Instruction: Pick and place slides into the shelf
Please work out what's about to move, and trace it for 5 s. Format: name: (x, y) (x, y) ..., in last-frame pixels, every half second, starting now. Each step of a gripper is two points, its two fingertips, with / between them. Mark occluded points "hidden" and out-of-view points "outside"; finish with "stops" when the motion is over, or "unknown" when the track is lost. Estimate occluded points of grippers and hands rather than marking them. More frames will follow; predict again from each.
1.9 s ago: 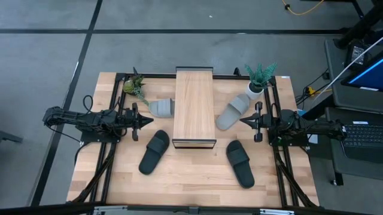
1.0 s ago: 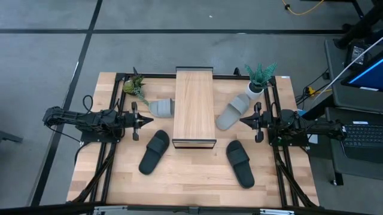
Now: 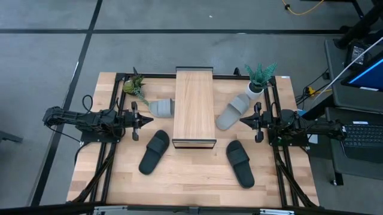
robot's left gripper: (154, 120)/(154, 120) (153, 118)/(153, 118) (158, 115)/(158, 115) (160, 113)/(160, 113) stops
robot's right gripper: (240, 120)/(240, 120) (241, 118)/(241, 118) (238, 116)/(238, 116) (237, 111)/(237, 111) (238, 110)/(239, 108) (237, 113)/(240, 109) (237, 110)/(239, 106) (235, 113)/(238, 109) (240, 113)/(244, 110) stops

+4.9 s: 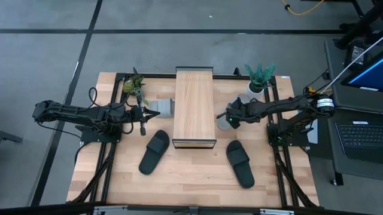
light gray slide sandal: (233, 112) (233, 113) (232, 112) (231, 107) (229, 102) (223, 104) (216, 109) (211, 111) (207, 111) stops
robot's left gripper: (160, 113)/(160, 113) (161, 113)/(161, 113) (160, 113)/(160, 113) (161, 113)/(161, 113) (161, 114)/(161, 114) (166, 110)/(166, 110) (175, 110)/(175, 110) (177, 100)/(177, 106) (184, 100)/(184, 105) (184, 100)/(184, 104) (187, 104)/(188, 107)
robot's right gripper: (241, 112)/(244, 110) (240, 111)/(240, 111) (239, 109)/(239, 109) (239, 102)/(239, 102) (239, 93)/(239, 93) (223, 94)/(224, 94) (217, 99)/(217, 99) (216, 101)/(216, 100) (207, 103)/(207, 103) (204, 103)/(204, 102) (204, 103)/(204, 102)

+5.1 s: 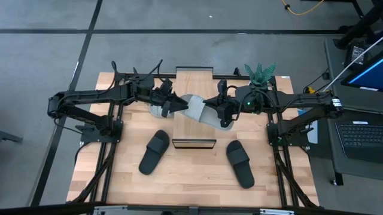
light gray slide sandal: (204, 111) (204, 110) (204, 108) (203, 105) (203, 100) (203, 93) (199, 83) (195, 78) (195, 76) stops
robot's left gripper: (188, 104)/(188, 107) (189, 104)/(189, 108) (190, 104)/(190, 107) (190, 105)/(190, 105) (191, 101)/(191, 102) (189, 92)/(189, 92) (184, 83)/(184, 83) (184, 81)/(184, 81) (185, 78)/(185, 78) (184, 74)/(184, 74) (183, 73)/(183, 73)
robot's right gripper: (204, 103)/(204, 102) (203, 102)/(203, 101) (203, 101)/(203, 100) (203, 100)/(203, 100) (205, 98)/(206, 92) (214, 103)/(214, 96) (217, 106)/(217, 105) (216, 115)/(216, 115) (220, 116)/(220, 116) stops

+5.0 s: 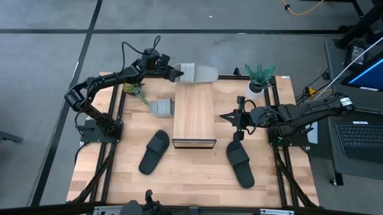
robot's left gripper: (183, 73)/(183, 73) (182, 73)/(182, 73) (183, 74)/(183, 74) (183, 74)/(184, 75) (181, 71)/(184, 73) (181, 73)/(183, 74) (183, 78)/(184, 79) (178, 72)/(180, 72) (180, 79)/(180, 79) (176, 83)/(175, 83) (174, 79)/(172, 83)

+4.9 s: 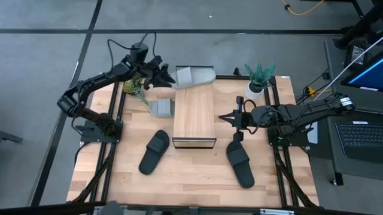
robot's left gripper: (175, 82)/(172, 86) (169, 81)/(168, 87) (167, 82)/(168, 89) (163, 81)/(165, 88) (166, 79)/(168, 85) (169, 75)/(170, 81) (169, 72)/(170, 78) (164, 68)/(166, 74) (163, 68)/(165, 74) (153, 73)/(157, 79) (153, 95)/(156, 100)

